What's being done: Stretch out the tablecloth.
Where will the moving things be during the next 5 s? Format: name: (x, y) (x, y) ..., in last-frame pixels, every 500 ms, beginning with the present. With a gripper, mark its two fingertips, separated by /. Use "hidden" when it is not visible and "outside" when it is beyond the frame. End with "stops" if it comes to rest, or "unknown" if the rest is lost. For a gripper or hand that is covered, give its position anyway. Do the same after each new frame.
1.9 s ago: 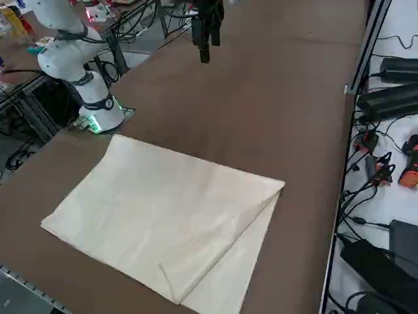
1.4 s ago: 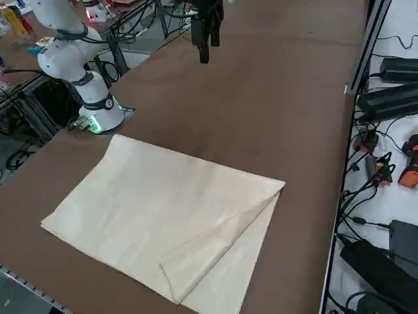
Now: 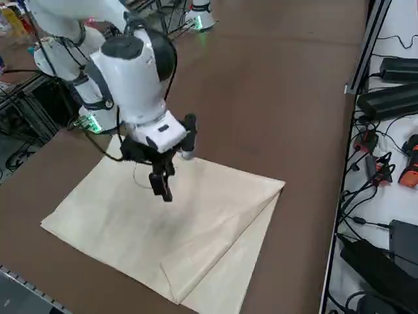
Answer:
gripper: (168, 199)/(172, 174) (147, 247)/(144, 220) (176, 250)/(162, 231) (189, 248)/(169, 233) (188, 258)/(169, 243) (191, 268)/(171, 252) (193, 267)/(173, 252) (183, 271)/(164, 255) (184, 269)/(165, 252) (183, 268)/(167, 254) (178, 264)/(175, 261)

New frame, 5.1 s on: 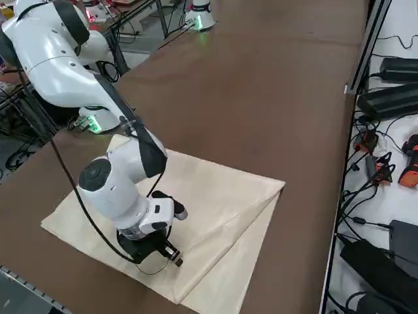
cream tablecloth: (170, 219) (170, 218) (170, 217) (171, 217) (171, 216) (173, 214) (174, 211) (176, 208) (178, 205) (179, 203) (180, 201)
gripper: (176, 262)/(176, 262) (179, 254)/(178, 253) (193, 228)/(193, 227) (216, 195)/(216, 194) (233, 164)/(233, 164) (246, 145)/(247, 144) (255, 144)/(255, 143) (269, 135)/(269, 135) (282, 119)/(283, 118) (284, 120)/(284, 120) (286, 121)/(287, 120)

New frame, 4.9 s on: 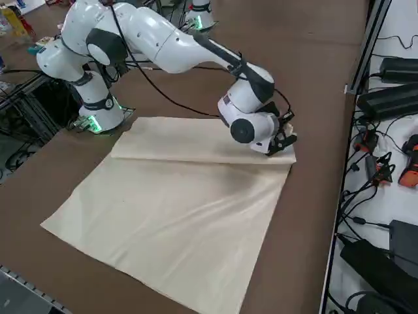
cream tablecloth: (180, 202) (181, 200) (183, 197) (184, 195) (184, 194) (185, 193) (186, 191) (187, 190) stops
gripper: (285, 121)/(286, 121) (289, 120)/(289, 120) (295, 114)/(295, 114) (297, 111)/(298, 111) (298, 110)/(299, 110) (300, 110)/(300, 110) (302, 110)/(303, 110) (305, 104)/(306, 103) (298, 105)/(312, 98) (300, 103)/(318, 93) (304, 103)/(321, 85)

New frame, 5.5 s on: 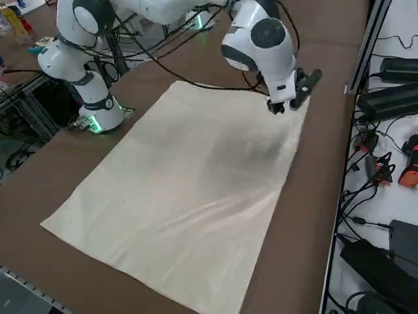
gripper: (281, 112)/(297, 92) (248, 139)/(261, 123) (236, 148)/(242, 141) (238, 146)/(240, 143) (241, 138)/(243, 136) (247, 131)/(249, 128) (255, 117)/(257, 115) (264, 107)/(266, 104) (273, 99)/(281, 89) (271, 88)/(282, 72) (245, 79)/(260, 61)

